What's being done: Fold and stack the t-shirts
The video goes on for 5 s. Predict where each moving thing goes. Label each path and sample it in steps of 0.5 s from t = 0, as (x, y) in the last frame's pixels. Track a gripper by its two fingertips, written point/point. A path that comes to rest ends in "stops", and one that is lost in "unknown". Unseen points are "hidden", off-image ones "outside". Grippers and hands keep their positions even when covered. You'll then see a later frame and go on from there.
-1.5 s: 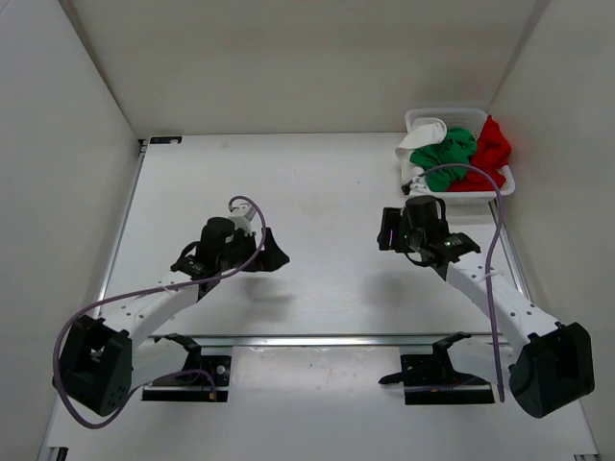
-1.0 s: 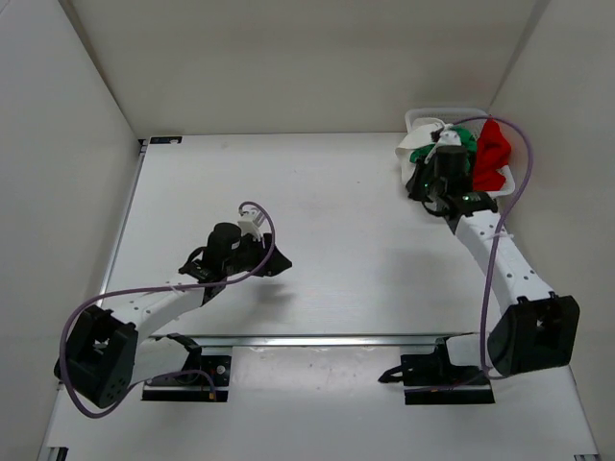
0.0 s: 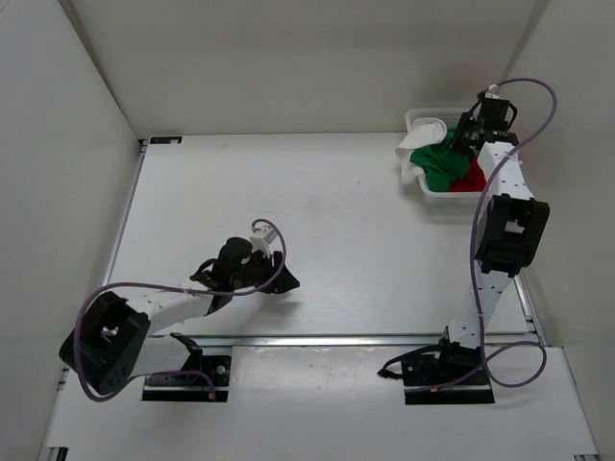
green t-shirt: (445, 160) (432, 179) (420, 197) (393, 209) (354, 220) (314, 230) (307, 232) (305, 230) (303, 227) (315, 216) (317, 214)
robot's left gripper: (290, 281)/(299, 283) (298, 280)/(307, 282) (289, 269)/(298, 271) (245, 249)/(256, 246) (229, 253)/(242, 249) (249, 243)/(266, 240) (269, 240)/(279, 238) (277, 229)/(277, 229) (270, 230)/(270, 230) (256, 275)/(261, 273) (254, 251)/(263, 245)
robot's right gripper: (451, 146)/(457, 148) (494, 110)/(497, 111) (436, 18)/(442, 17) (350, 64)/(354, 63) (378, 157)/(380, 157) (323, 126)/(336, 124) (340, 246)/(351, 245) (330, 262)/(343, 262) (338, 232)/(340, 232) (341, 137)/(351, 137) (338, 258)/(342, 258)

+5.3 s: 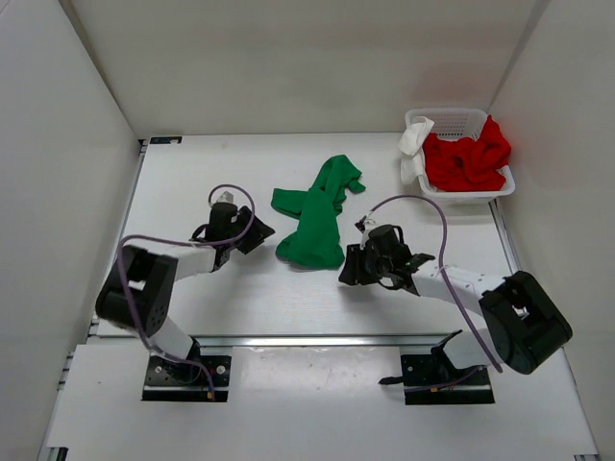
green t-shirt: (317, 214) (317, 214) (316, 207) (318, 200) (318, 192) (307, 188) (307, 207) (311, 219) stops
robot's left gripper: (264, 238)/(274, 230) (283, 209)/(285, 207) (279, 196)/(279, 196) (213, 142)/(213, 142) (220, 153)/(220, 153) (191, 135)/(191, 135) (221, 221)/(221, 221) (205, 224)/(214, 216) (202, 246)/(208, 237) (209, 223)/(213, 217) (212, 220)/(212, 220)
robot's right gripper: (340, 277)/(350, 276) (332, 256)/(342, 257) (344, 230)/(346, 230) (395, 146)/(398, 146) (379, 134)/(382, 135) (394, 133)/(396, 132) (379, 217)/(381, 217) (386, 191)/(396, 195) (363, 260)/(373, 261) (363, 278)/(372, 278) (367, 283)/(377, 284)

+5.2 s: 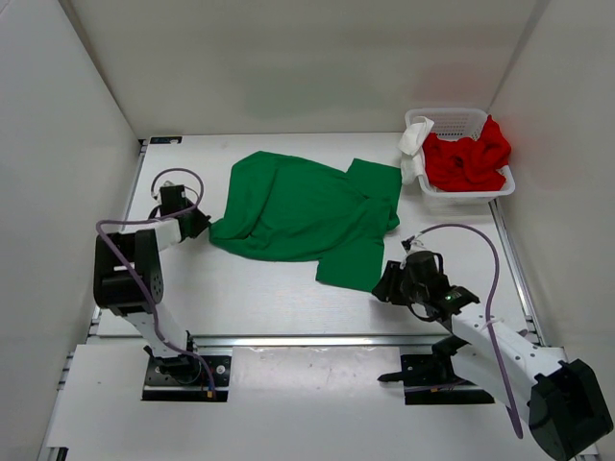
green t-shirt: (311, 215) (311, 216) (311, 217) (311, 216) (308, 207) (295, 215) (296, 188) (287, 161) (286, 186) (287, 219) (287, 218)
robot's left gripper: (208, 223)/(208, 223) (211, 225)/(211, 225) (218, 245)/(218, 245) (218, 250)/(218, 250) (169, 155)/(169, 155) (147, 118)/(147, 118) (199, 170)/(199, 170) (138, 74)/(138, 74) (173, 206)/(173, 206) (184, 267)/(184, 267) (187, 263)/(187, 263)
robot's right gripper: (373, 291)/(384, 293) (371, 294)/(386, 295) (374, 289)/(383, 290) (377, 286)/(380, 286) (442, 150)/(446, 151) (394, 74)/(399, 73) (373, 98)/(376, 97) (419, 12)/(423, 11) (391, 200)/(394, 200) (383, 285)/(386, 285) (398, 252)/(401, 252)

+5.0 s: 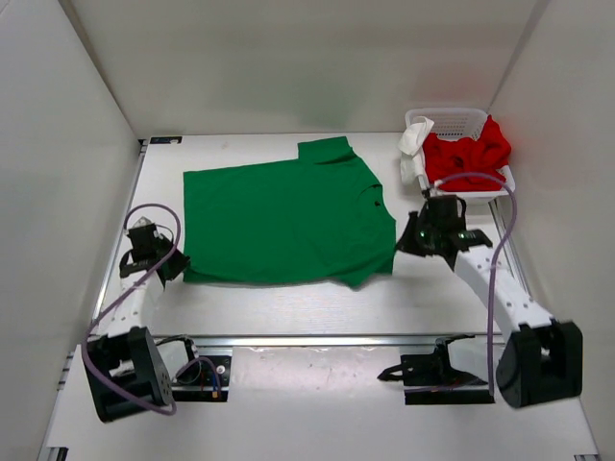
green t-shirt: (287, 219) (287, 210) (287, 205) (286, 203) (285, 203) (289, 207) (295, 214) (298, 226) (298, 231) stops
robot's left gripper: (186, 261)/(186, 261) (184, 241)/(184, 241) (185, 239)/(185, 239) (165, 242)/(174, 230) (181, 265)/(188, 255) (188, 257)/(190, 253) (190, 255)/(190, 255) (186, 282)/(189, 278) (197, 263)/(206, 256) (266, 266)/(272, 265) (249, 276)/(256, 274)
robot's right gripper: (396, 246)/(399, 246) (380, 199)/(383, 199) (375, 189)/(377, 190) (372, 179)/(380, 181) (388, 231)/(394, 233) (386, 232)/(394, 235) (396, 248)/(398, 249) (406, 277)/(409, 279) (386, 261)/(388, 262) (357, 261)/(359, 261) (354, 259)/(356, 259)

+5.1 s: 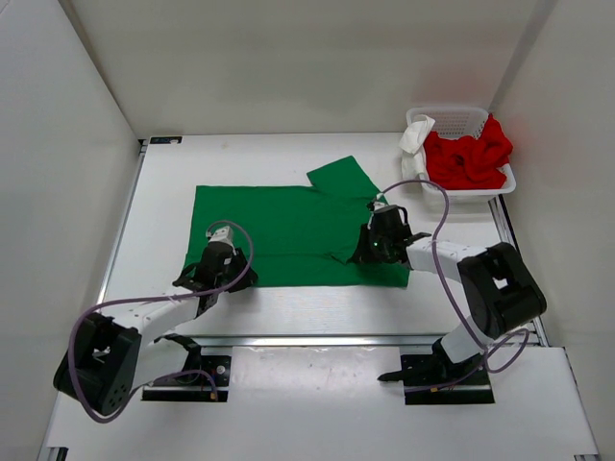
green t-shirt: (298, 231) (298, 231) (298, 231) (298, 231) (298, 231) (298, 231) (298, 231) (298, 231) (303, 241) (303, 249) (303, 249)
robot's left gripper: (249, 277)/(256, 275) (246, 276)/(253, 274) (257, 274)/(264, 273) (264, 273)/(271, 272) (261, 271)/(269, 270) (263, 275)/(270, 274) (262, 273)/(269, 272) (261, 273)/(268, 272) (259, 293)/(266, 292) (233, 227)/(240, 224) (197, 195)/(202, 191)
robot's right gripper: (353, 257)/(355, 257) (336, 217)/(338, 217) (352, 253)/(355, 253) (350, 251)/(352, 251) (329, 223)/(331, 223) (343, 232)/(346, 232) (323, 235)/(327, 235) (362, 260)/(365, 260) (389, 280)/(391, 281) (353, 246)/(358, 246) (330, 270)/(334, 269)

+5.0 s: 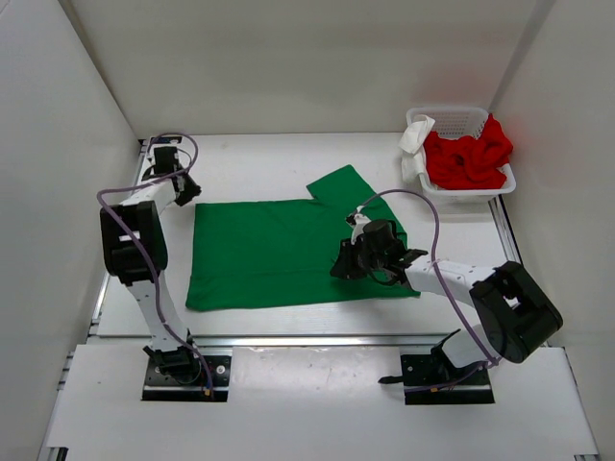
green t-shirt: (303, 249) (303, 249) (303, 249) (303, 249) (303, 249) (303, 249) (303, 248) (302, 251) (302, 257) (305, 265) (307, 267)
robot's left gripper: (192, 198)/(198, 194) (192, 203)/(197, 200) (198, 202)/(198, 202) (201, 204)/(201, 204) (203, 204)/(203, 204) (203, 206)/(203, 206) (201, 206)/(201, 206) (199, 205)/(199, 205) (198, 224)/(198, 224) (189, 222)/(189, 222) (188, 251)/(188, 251)
robot's right gripper: (330, 272)/(334, 272) (330, 275)/(334, 274) (333, 256)/(337, 255) (344, 184)/(355, 185) (343, 162)/(358, 163) (349, 168)/(354, 168) (352, 163)/(354, 163) (363, 175)/(365, 175) (381, 224)/(384, 224) (410, 240)/(412, 241) (400, 278)/(403, 279)

